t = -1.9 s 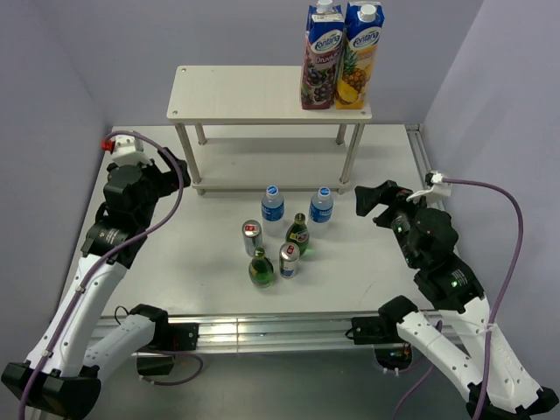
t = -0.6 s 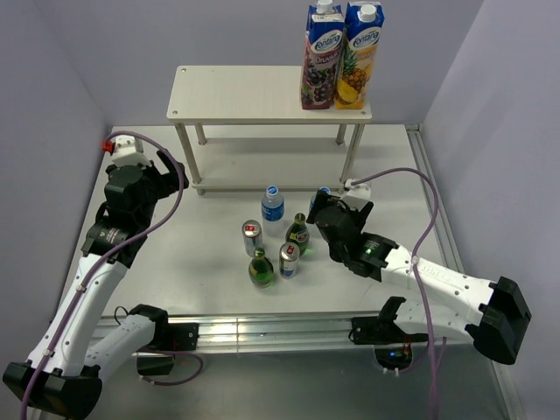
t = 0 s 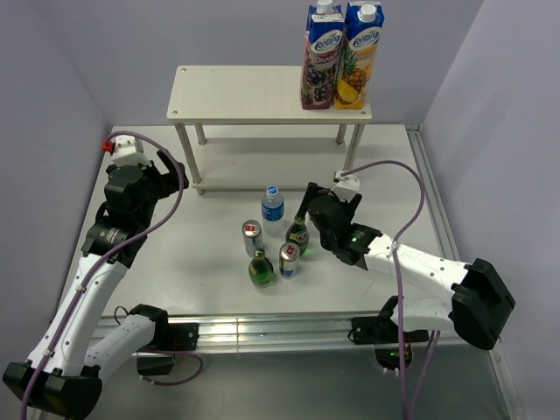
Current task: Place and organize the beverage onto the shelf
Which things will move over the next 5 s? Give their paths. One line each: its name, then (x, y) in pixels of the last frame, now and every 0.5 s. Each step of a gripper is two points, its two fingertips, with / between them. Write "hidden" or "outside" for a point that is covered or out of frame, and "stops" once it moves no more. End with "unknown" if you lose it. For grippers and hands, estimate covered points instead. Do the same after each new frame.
water bottle with blue label: (320, 211) (320, 211) hidden (320, 127) (282, 75) (247, 81) (248, 77) (247, 79) (248, 80) (253, 75) (246, 70)
robot's right gripper: (307, 197)/(336, 204) (308, 204)/(335, 209) (316, 204)/(333, 207) (312, 119)/(336, 123) (265, 68)/(292, 65) (232, 72)/(257, 65) (234, 68)/(259, 62) (234, 73)/(257, 68) (230, 57)/(262, 53) (245, 34)/(265, 34) (242, 28)/(254, 28)

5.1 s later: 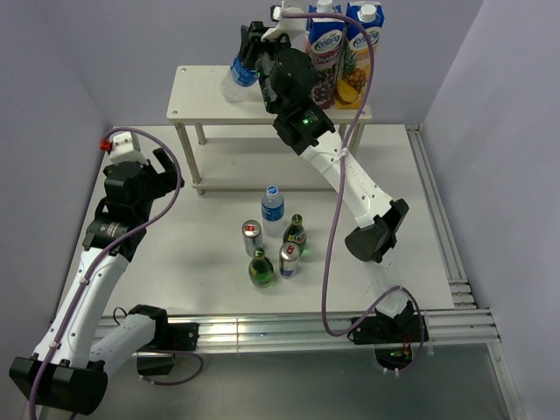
water bottle with blue label: (245, 69) (261, 77) (265, 80) (259, 74) (255, 69) stops
robot's left gripper: (145, 177)/(176, 166) (145, 177)/(177, 166) (145, 177)/(176, 166) (145, 178)/(177, 167) (145, 178)/(177, 168) (145, 178)/(176, 168) (144, 178)/(175, 168) (190, 178)/(219, 180) (235, 201)/(259, 210) (253, 199)/(279, 210) (260, 196)/(286, 205)
robot's right gripper: (242, 28)/(254, 28) (255, 28)/(268, 27) (258, 30)/(271, 29) (243, 29)/(274, 27) (234, 39)/(269, 36) (231, 55)/(268, 52) (236, 62)/(276, 60) (270, 137)/(309, 136) (333, 180)/(367, 184) (340, 186)/(374, 191) (339, 186)/(374, 191)

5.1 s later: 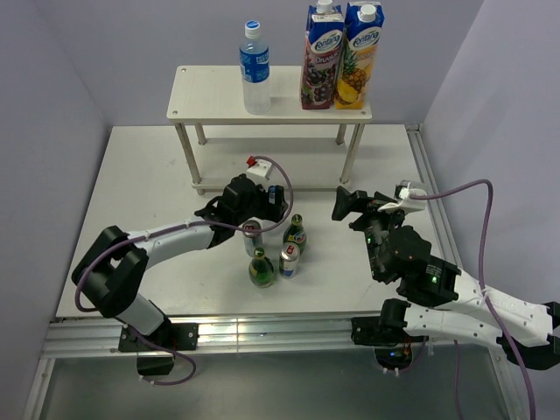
water bottle with blue label: (273, 211) (268, 206) (235, 135) (217, 96) (215, 84) (221, 75) (227, 69) (228, 60) stops
robot's left gripper: (264, 197)/(287, 206) (262, 197)/(277, 202) (236, 110)/(258, 113) (206, 88)/(229, 89) (199, 68)/(223, 68) (213, 61)/(234, 60) (210, 51)/(243, 50) (211, 47)/(244, 46) (211, 65)/(243, 64) (201, 97)/(235, 98) (217, 217)/(246, 221)
robot's right gripper: (338, 186)/(373, 191) (339, 186)/(373, 191) (339, 186)/(374, 191) (341, 187)/(375, 192) (338, 188)/(373, 193) (338, 186)/(372, 191) (336, 184)/(370, 189) (337, 183)/(371, 189) (335, 183)/(369, 189) (334, 185)/(367, 191) (308, 208)/(340, 206)

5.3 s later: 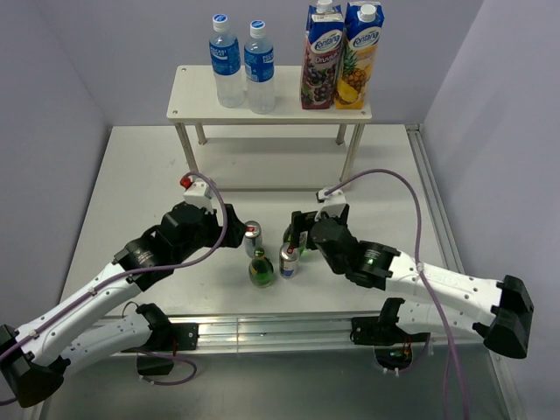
green glass bottle: (295, 237) (295, 237) (295, 235) (308, 200) (314, 182) (317, 176) (321, 166) (318, 161) hidden hidden hidden
robot's left gripper: (218, 224)/(246, 227) (216, 214)/(245, 218) (210, 212)/(241, 217) (206, 213)/(237, 218) (205, 213)/(236, 218) (204, 213)/(234, 218) (200, 212)/(231, 215) stops
robot's right gripper: (291, 225)/(322, 220) (289, 226)/(304, 224) (291, 222)/(305, 220) (305, 185)/(320, 186) (311, 162)/(325, 164) (314, 153)/(327, 155) (322, 148)/(334, 151) (318, 142)/(330, 145) (319, 134)/(330, 137) (317, 132)/(332, 137) (308, 135)/(336, 143)

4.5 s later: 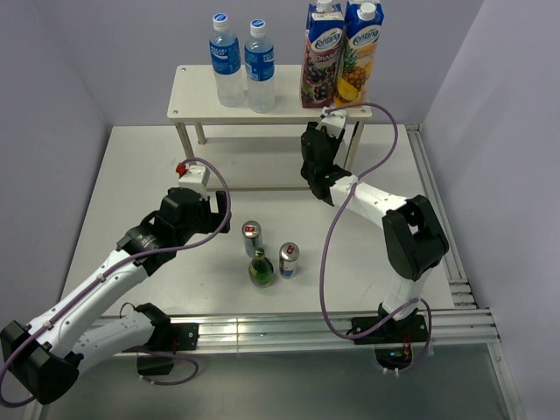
green glass bottle: (261, 269) (261, 269) (261, 269) (261, 269) (261, 269) (261, 269) (261, 269) (261, 268) (261, 263) (260, 252) (266, 240)
robot's left gripper: (200, 211)/(230, 213) (198, 210)/(228, 212) (197, 209)/(227, 211) (193, 208)/(224, 209) (177, 203)/(208, 199) stops
robot's right gripper: (317, 132)/(332, 136) (308, 138)/(336, 145) (294, 156)/(325, 161) (252, 236)/(282, 225) (243, 259)/(272, 247) (241, 265)/(269, 253) (252, 260)/(266, 254) (252, 259)/(264, 253) (256, 255)/(267, 250) (255, 240)/(265, 235) (262, 224)/(272, 219)

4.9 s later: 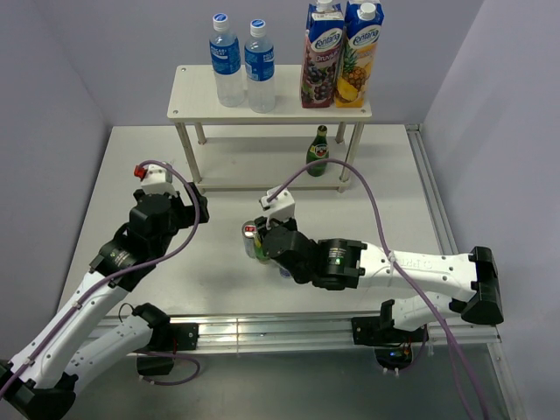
green glass bottle: (265, 244) (276, 209) (280, 187) (288, 166) (290, 158) hidden (296, 155) stops
robot's left gripper: (174, 202)/(205, 198) (174, 202)/(205, 198) (174, 203)/(206, 199) (175, 203)/(206, 199) (175, 203)/(207, 199) (176, 203)/(207, 199) (176, 203)/(207, 199) (176, 203)/(207, 199) (209, 219)/(239, 218) (237, 243)/(266, 248) (235, 240)/(263, 243)
robot's right gripper: (260, 228)/(271, 223) (273, 191)/(284, 189) (275, 169)/(285, 167) (284, 149)/(294, 148) (287, 138)/(296, 138) (292, 135)/(301, 136) (290, 135)/(309, 137) (291, 139)/(320, 144) (287, 198)/(318, 199) (310, 212)/(340, 214) (312, 216)/(342, 217)

